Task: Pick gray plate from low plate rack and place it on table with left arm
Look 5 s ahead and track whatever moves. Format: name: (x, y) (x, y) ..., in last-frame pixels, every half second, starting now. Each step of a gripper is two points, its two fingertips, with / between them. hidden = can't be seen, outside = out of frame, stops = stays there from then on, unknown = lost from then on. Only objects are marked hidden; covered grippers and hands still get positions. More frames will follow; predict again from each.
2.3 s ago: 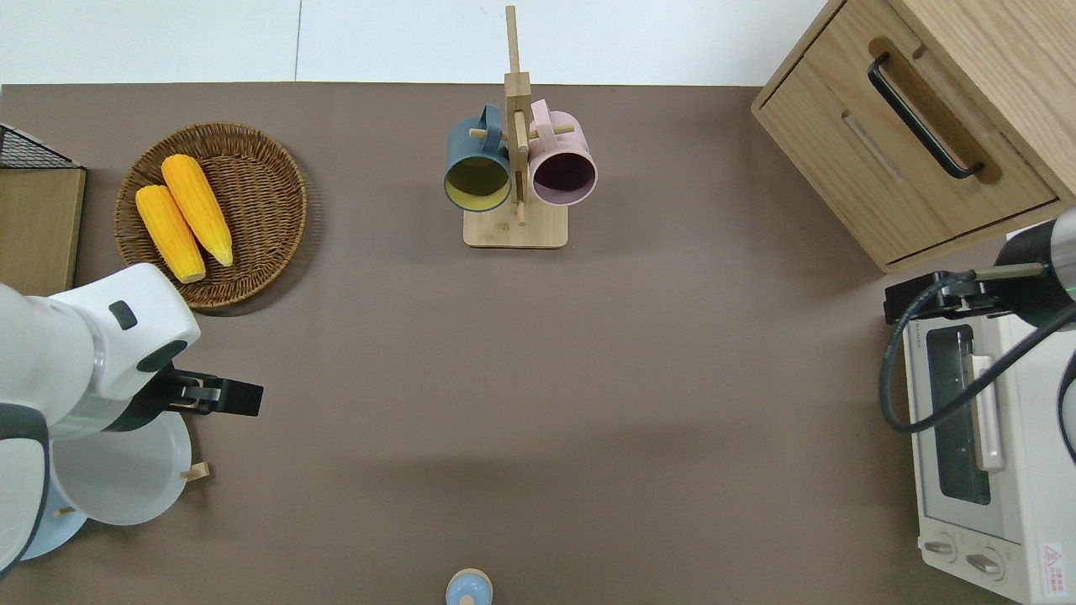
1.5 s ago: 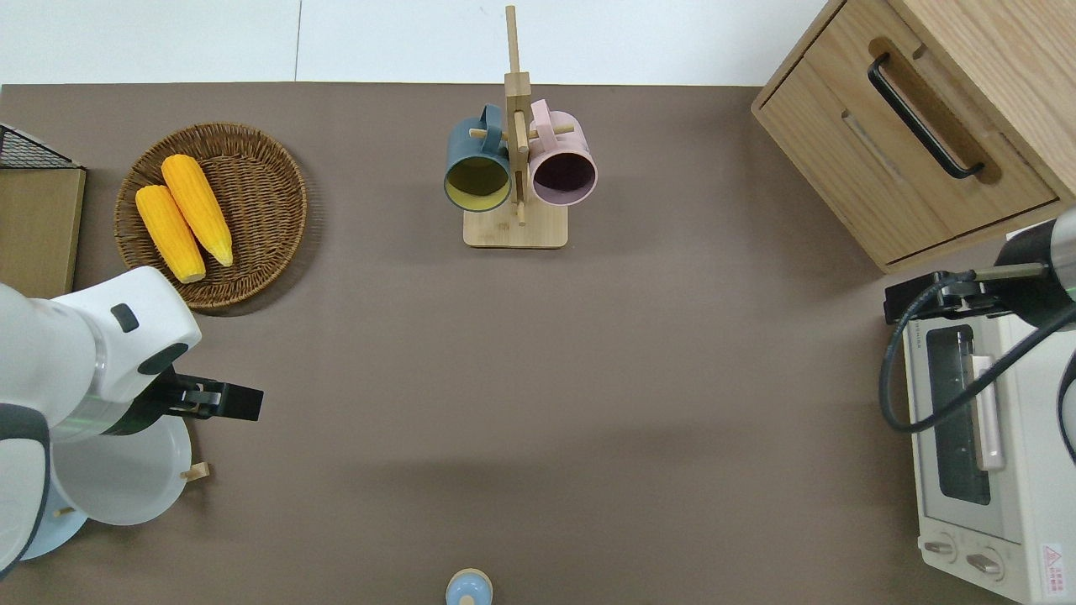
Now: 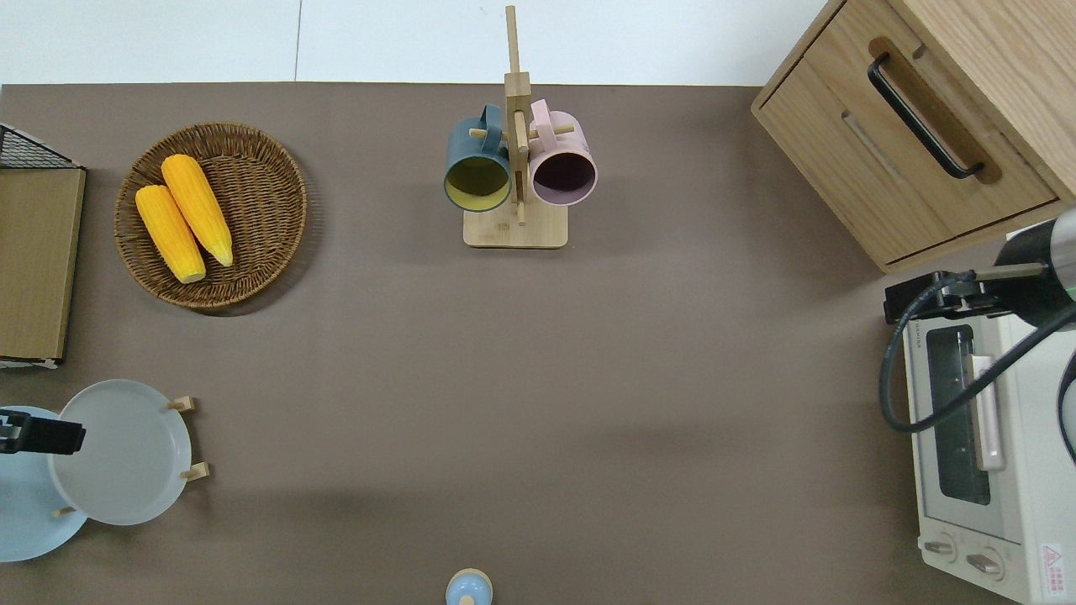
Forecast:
gray plate: (121, 452) (121, 452) (121, 452) (121, 452) (121, 452) (121, 452) (120, 451) (104, 467) (101, 476) (112, 478) (170, 464)
robot's left gripper: (82, 440)/outside (63, 450)/outside (82, 445)/outside (101, 448)/(18, 439) (114, 453)/(36, 446) (105, 454)/(57, 450) (93, 452)/(82, 451) (75, 465)/(68, 465) (75, 471)/(66, 471) (66, 478)/(55, 478) (116, 476)/(107, 477)

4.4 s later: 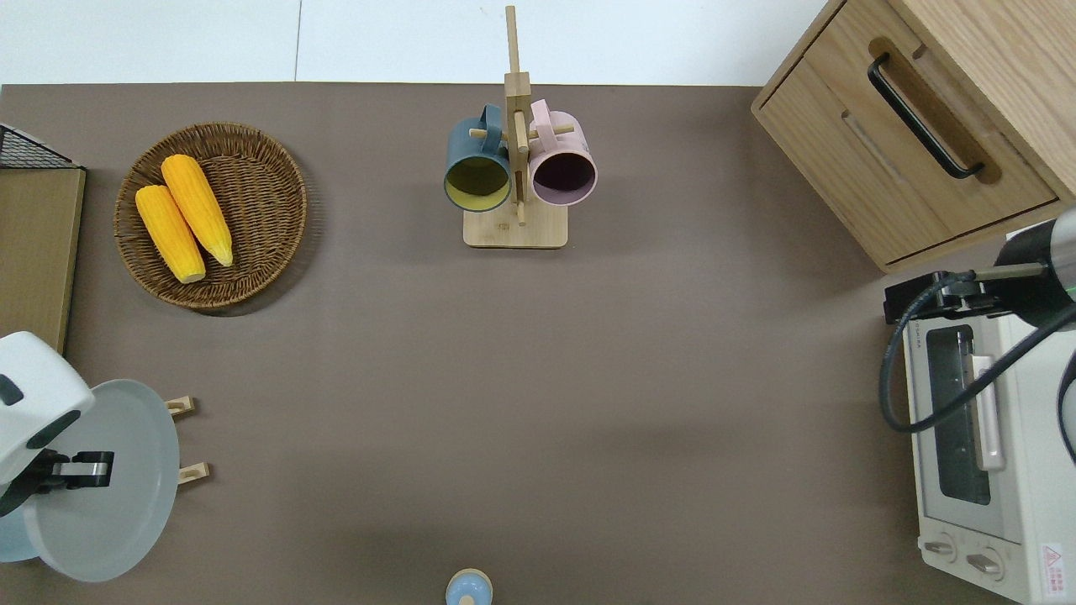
gray plate: (101, 481) (158, 466) (216, 452) (254, 448) (288, 446) (311, 455) (331, 465) (348, 469) (370, 468) (385, 465) (385, 465)
robot's left gripper: (69, 477)/(59, 477) (97, 477)/(88, 477) (180, 454)/(173, 455) (250, 420)/(245, 422) (266, 438)/(262, 439) (278, 456)/(275, 456) (303, 462)/(299, 461) (318, 463)/(314, 462) (355, 464)/(318, 459) (353, 454)/(303, 448) (324, 418)/(263, 413)

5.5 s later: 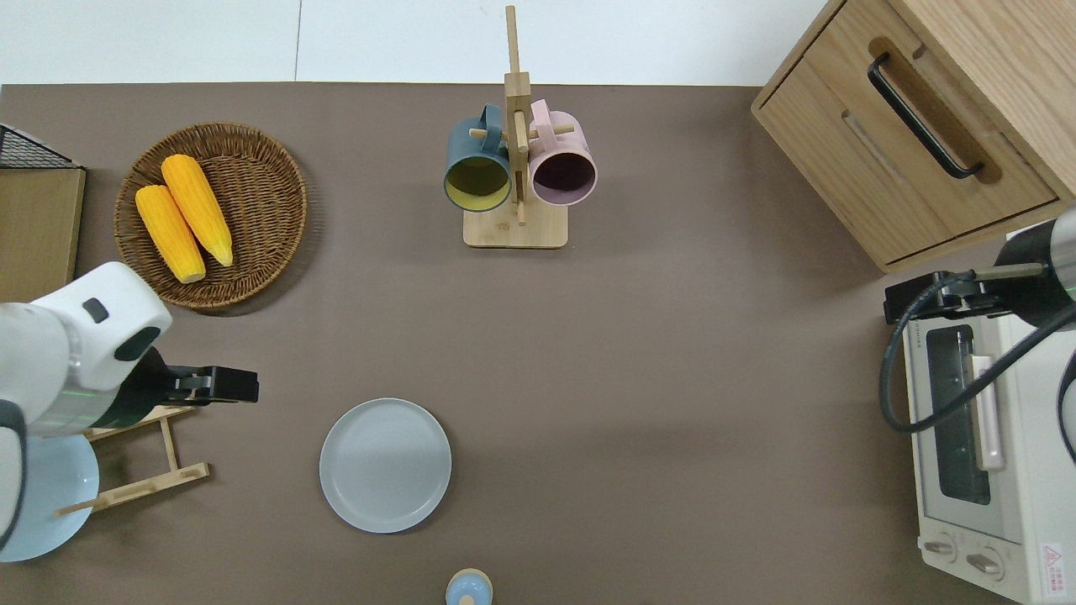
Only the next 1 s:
robot's left gripper: (256, 394)/(178, 396) (200, 387)/(112, 394) (176, 382)/(86, 391)

